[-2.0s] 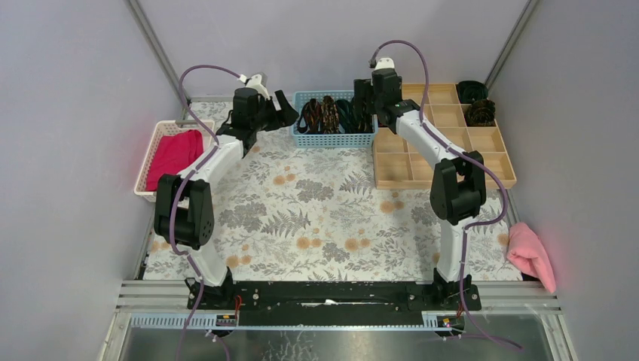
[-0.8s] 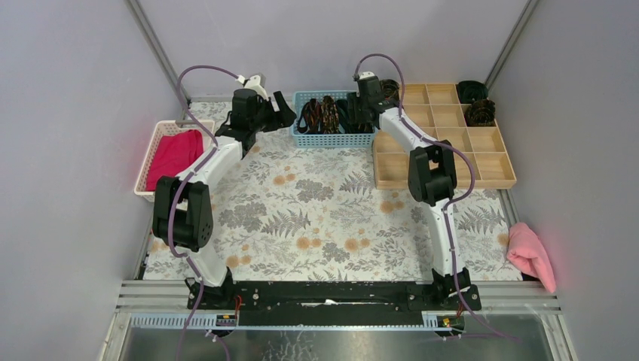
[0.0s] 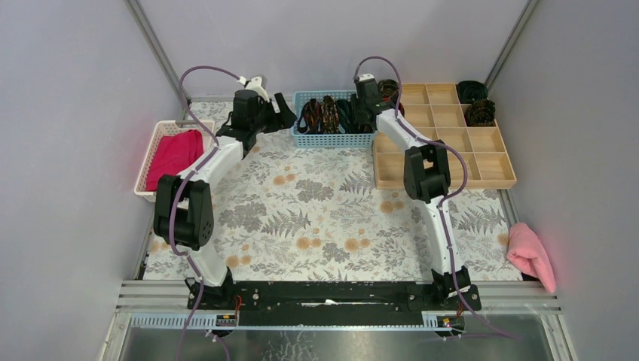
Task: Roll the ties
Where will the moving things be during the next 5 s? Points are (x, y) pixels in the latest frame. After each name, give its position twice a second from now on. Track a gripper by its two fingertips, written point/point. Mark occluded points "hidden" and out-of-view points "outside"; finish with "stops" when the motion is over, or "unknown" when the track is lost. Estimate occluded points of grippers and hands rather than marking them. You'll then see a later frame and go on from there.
robot's right gripper: (358, 118)/(365, 117) (358, 116)/(365, 116) (363, 117)/(363, 117) (363, 115)/(363, 115) (362, 108)/(362, 108) (360, 105)/(364, 105) (357, 108)/(366, 108) (359, 106)/(363, 106) (356, 111)/(364, 111) (360, 113)/(362, 113) (362, 112)/(362, 112)

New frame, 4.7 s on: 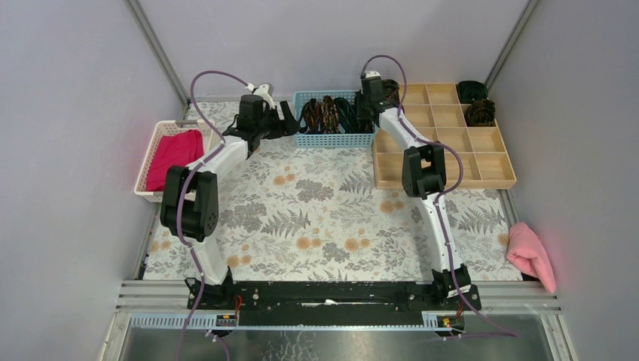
black and gold floral tie: (363, 116) (377, 118) (390, 120) (404, 131) (412, 186) (392, 223) (366, 218) (343, 214) stops
robot's left gripper: (278, 127)/(296, 123) (278, 127)/(296, 123) (282, 126)/(301, 123) (314, 124)/(336, 125) (321, 174)/(344, 180) (312, 186)/(335, 190) (298, 182)/(322, 184) (286, 183)/(312, 183) (289, 185)/(316, 186) (304, 183)/(332, 188) (308, 184)/(336, 189)
robot's right gripper: (362, 113)/(362, 113) (364, 105)/(364, 105) (376, 89)/(376, 89) (412, 104)/(412, 104) (407, 166)/(407, 166) (384, 205)/(384, 205) (350, 209)/(350, 209) (309, 203)/(317, 203) (321, 187)/(334, 185) (362, 217)/(377, 216) (364, 218)/(378, 219)

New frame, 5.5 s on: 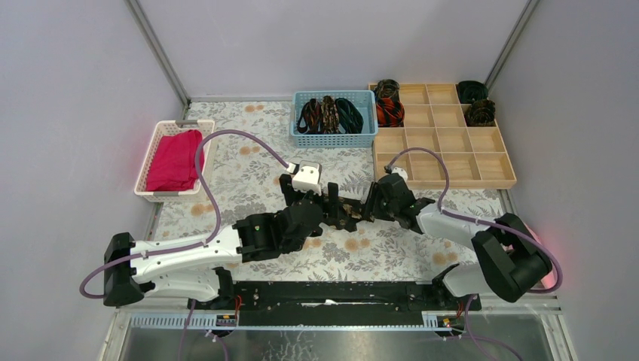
black and gold floral tie: (341, 213) (341, 213) (339, 211) (338, 205) (337, 204) (337, 206) (333, 206) (321, 203) (312, 202) (310, 200) (309, 197)
robot's left gripper: (308, 184)/(336, 189) (309, 184)/(337, 189) (308, 184)/(337, 190) (309, 179)/(337, 190) (317, 173)/(344, 185) (322, 158)/(348, 169) (342, 163)/(342, 163) (306, 133)/(306, 133) (274, 136)/(274, 136) (267, 135)/(267, 135) (268, 128)/(268, 128)
robot's right gripper: (363, 209)/(375, 211) (363, 217)/(365, 217) (357, 194)/(357, 194) (345, 168)/(345, 168) (343, 162)/(343, 162) (342, 166)/(342, 166) (344, 160)/(349, 160) (355, 160)/(371, 159) (349, 206)/(363, 207) (347, 200)/(361, 201) (347, 200)/(358, 200)

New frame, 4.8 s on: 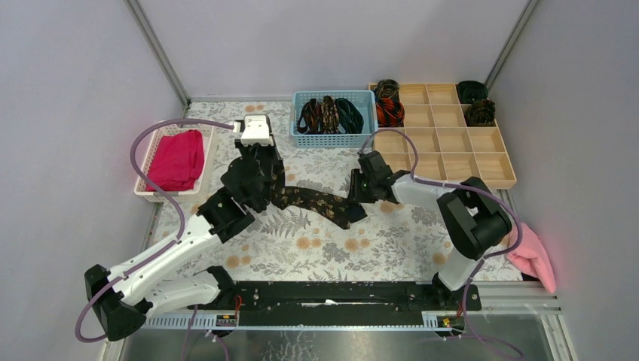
black and gold floral tie: (309, 197) (310, 197) (306, 200) (309, 204) (333, 211) (356, 220) (367, 226) (365, 227) (362, 227) stops
robot's left gripper: (266, 128)/(266, 128) (266, 127)/(266, 127) (267, 130)/(267, 130) (270, 135)/(270, 135) (296, 157)/(296, 157) (299, 184)/(299, 184) (281, 197)/(281, 197) (269, 212)/(271, 211) (265, 216)/(276, 211) (268, 215)/(273, 212) (266, 209)/(280, 202)
robot's right gripper: (348, 199)/(355, 199) (354, 207)/(368, 208) (355, 212)/(358, 213) (357, 217)/(357, 217) (403, 208)/(403, 208) (435, 207)/(435, 207) (454, 212)/(454, 212) (451, 212)/(457, 213) (416, 191)/(422, 192) (355, 223)/(361, 220) (335, 241)/(342, 235)

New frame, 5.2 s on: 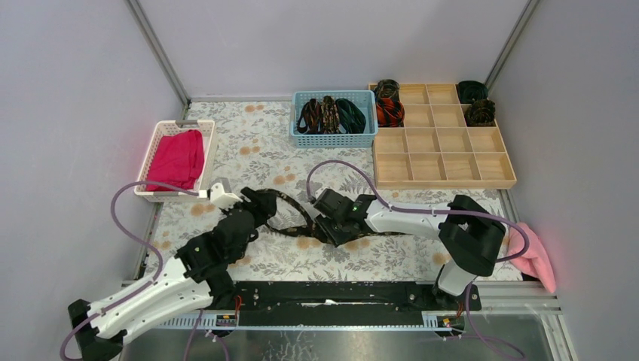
robot's left gripper: (262, 200)/(275, 193) (254, 201)/(267, 194) (253, 201)/(266, 194) (252, 202)/(266, 195) (250, 203)/(266, 195) (262, 177)/(268, 175) (272, 187)/(272, 187) (275, 220)/(275, 220) stops
robot's right gripper: (333, 241)/(341, 235) (324, 242)/(332, 235) (328, 228)/(328, 228) (329, 216)/(329, 216) (323, 224)/(330, 219) (335, 200)/(350, 194) (374, 212)/(374, 212) (360, 226)/(360, 226) (370, 226)/(370, 226) (392, 221)/(392, 221) (403, 214)/(403, 214)

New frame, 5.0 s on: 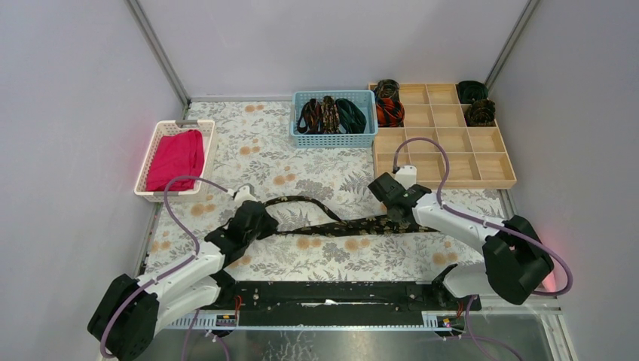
black and gold floral tie: (364, 223) (366, 223) (373, 220) (380, 216) (384, 212) (378, 209) (373, 206) (377, 208) (384, 210) (391, 212) (391, 212)
robot's left gripper: (278, 221)/(278, 221) (282, 219)/(282, 219) (286, 223)/(286, 223) (290, 216)/(290, 216) (289, 202)/(289, 202) (278, 183)/(278, 183) (280, 194)/(280, 194) (281, 197)/(281, 197) (281, 199)/(281, 199) (274, 191)/(274, 191) (259, 175)/(262, 173)
robot's right gripper: (403, 214)/(403, 214) (403, 222)/(403, 222) (414, 217)/(415, 218) (428, 215)/(431, 216) (417, 197)/(417, 197) (399, 190)/(401, 190) (386, 203)/(386, 203) (402, 206)/(402, 206) (404, 203)/(405, 203) (357, 175)/(363, 174) (334, 187)/(341, 183)

